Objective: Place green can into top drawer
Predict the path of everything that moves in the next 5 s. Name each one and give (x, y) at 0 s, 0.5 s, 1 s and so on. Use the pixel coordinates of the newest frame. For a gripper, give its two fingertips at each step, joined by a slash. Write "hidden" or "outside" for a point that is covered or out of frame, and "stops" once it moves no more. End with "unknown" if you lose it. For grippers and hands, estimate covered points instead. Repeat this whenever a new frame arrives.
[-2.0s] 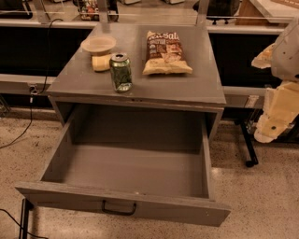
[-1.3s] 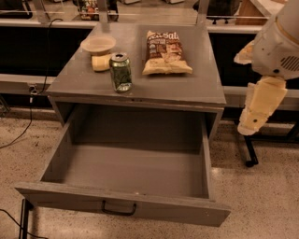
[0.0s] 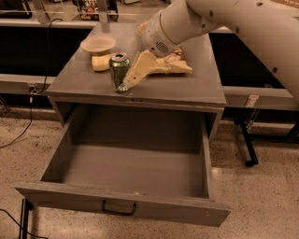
green can: (121, 72) (112, 71) (110, 71) (109, 70) (108, 70) (108, 70) (107, 70) (107, 70) (105, 71) (101, 72) (99, 72)
robot gripper with yellow fingers: (120, 90)/(138, 31) (102, 96)/(112, 41) (97, 97)/(104, 44) (98, 96)/(104, 44) (97, 96)/(103, 44) (95, 91)/(106, 41) (93, 86)/(109, 38) (91, 87)/(113, 42) (89, 82)/(106, 48) (87, 76)/(99, 53) (85, 75)/(95, 55)

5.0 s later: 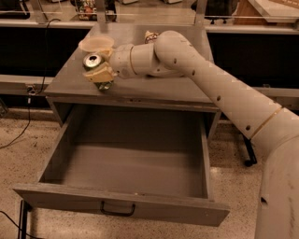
green can: (99, 72) (95, 74) (99, 85) (102, 93) (111, 111) (120, 127) (123, 129) (135, 137) (140, 145) (139, 151) (137, 151)
robot gripper with yellow fingers: (85, 75)/(95, 55) (79, 74)/(92, 53) (82, 86)/(96, 64) (85, 93)/(99, 72) (93, 111)/(108, 90) (103, 127)/(118, 107) (107, 130)/(121, 110) (120, 137)/(133, 119) (127, 145)/(139, 128) (127, 151)/(139, 134) (126, 152)/(138, 134)

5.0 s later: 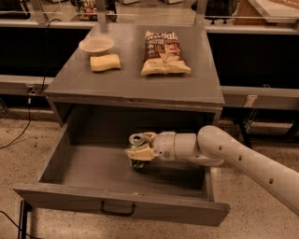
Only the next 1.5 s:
robot gripper with yellow fingers: (126, 152)/(138, 134) (126, 162)/(141, 129) (133, 169)/(146, 123) (139, 173)/(150, 119)

